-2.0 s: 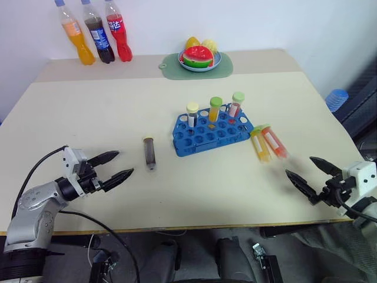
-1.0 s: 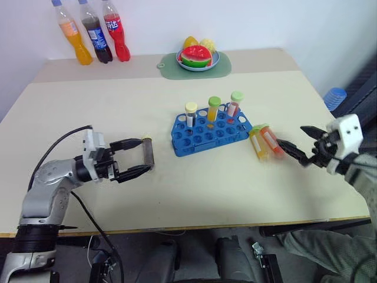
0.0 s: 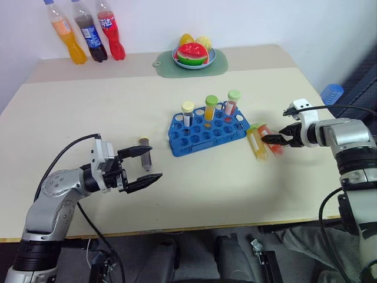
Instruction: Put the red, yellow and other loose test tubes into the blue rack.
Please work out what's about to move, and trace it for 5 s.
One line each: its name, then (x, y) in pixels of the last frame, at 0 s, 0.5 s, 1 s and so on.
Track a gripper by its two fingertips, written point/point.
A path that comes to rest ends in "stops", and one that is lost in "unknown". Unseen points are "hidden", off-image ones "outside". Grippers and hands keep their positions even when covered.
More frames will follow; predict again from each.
red test tube with green cap: (272, 139) (275, 135) (257, 96) (236, 105) (238, 107) (236, 109) (237, 111) (237, 111) (237, 112) (234, 114) (238, 116)
left gripper: (153, 148)/(163, 175) (154, 150)/(164, 176) (156, 145)/(166, 172) (160, 144)/(170, 170) (161, 144)/(171, 170) (162, 144)/(172, 170) (163, 145)/(173, 171) (165, 145)/(175, 171) stops
right gripper: (262, 139)/(279, 131) (266, 136)/(276, 130) (250, 94)/(264, 91) (229, 101)/(242, 98) (231, 103)/(244, 100) (229, 105)/(242, 102) (228, 110)/(243, 105) (226, 118)/(244, 108) (223, 123)/(243, 110) (227, 117)/(239, 112) (232, 120)/(244, 114)

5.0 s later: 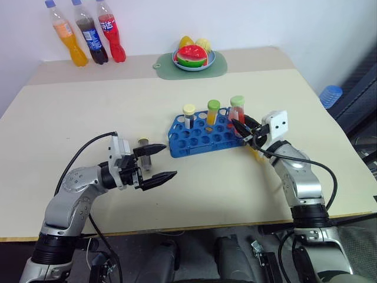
red test tube with green cap: (238, 116) (243, 115) (241, 119) (240, 124) (243, 126) stops
yellow test tube with green cap: (255, 143) hidden hidden hidden (255, 143) (255, 143) (257, 143) (259, 142) (269, 140) (280, 171) (231, 126)
left gripper: (167, 146)/(177, 172) (168, 144)/(178, 170) (167, 144)/(178, 170) (168, 144)/(178, 169) (171, 143)/(181, 169) (173, 146)/(181, 172) (177, 152)/(183, 180) (178, 156)/(184, 185) (177, 157)/(185, 185) (179, 152)/(186, 180) (179, 153)/(186, 180)
right gripper: (232, 120)/(244, 114) (236, 117)/(248, 115) (234, 120)/(246, 119) (230, 123)/(246, 121) (232, 124)/(253, 113) (246, 143)/(265, 131) (252, 142)/(270, 135) (250, 146)/(266, 139) (262, 143)/(272, 136) (272, 176)/(279, 164) (224, 128)/(237, 119)

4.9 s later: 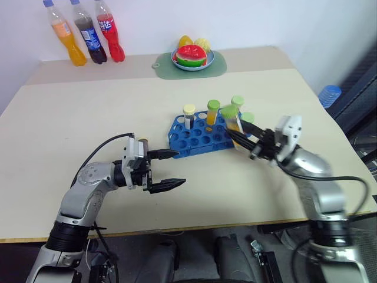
yellow test tube with green cap: (234, 127) (220, 121) (212, 119) (211, 123) (217, 132) (220, 132) (223, 132) stops
dark test tube with cream cap: (144, 154) (144, 154) (144, 154) (144, 154) (144, 154) (147, 153) (149, 153) (151, 152) (148, 153) (161, 132) (186, 130)
left gripper: (180, 153)/(186, 180) (176, 152)/(184, 178) (174, 152)/(183, 178) (172, 150)/(181, 176) (160, 124)/(177, 141) (154, 131)/(171, 143) (148, 137)/(165, 144) (144, 141)/(161, 144) (144, 147)/(154, 146) (156, 129)/(167, 130) (180, 126)/(192, 130)
right gripper: (226, 129)/(240, 120) (213, 121)/(225, 115) (204, 118)/(217, 113) (203, 121)/(217, 118) (203, 141)/(224, 127) (214, 153)/(232, 134) (225, 165)/(240, 141) (233, 177)/(246, 149) (235, 177)/(249, 150) (241, 177)/(255, 149) (252, 177)/(265, 150)

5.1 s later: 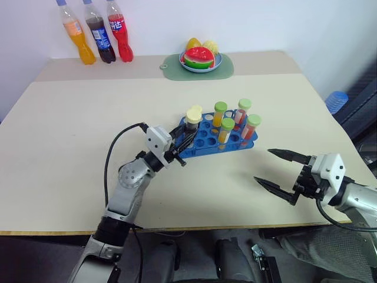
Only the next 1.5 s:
dark test tube with cream cap: (191, 129) (201, 130) (203, 128) (204, 131)
left gripper: (185, 125)/(197, 130) (198, 126)/(208, 132) (199, 124)/(209, 131) (200, 129)/(209, 136)
right gripper: (254, 177)/(267, 150) (256, 178)/(271, 152) (256, 179)/(273, 153) (257, 179)/(276, 154)

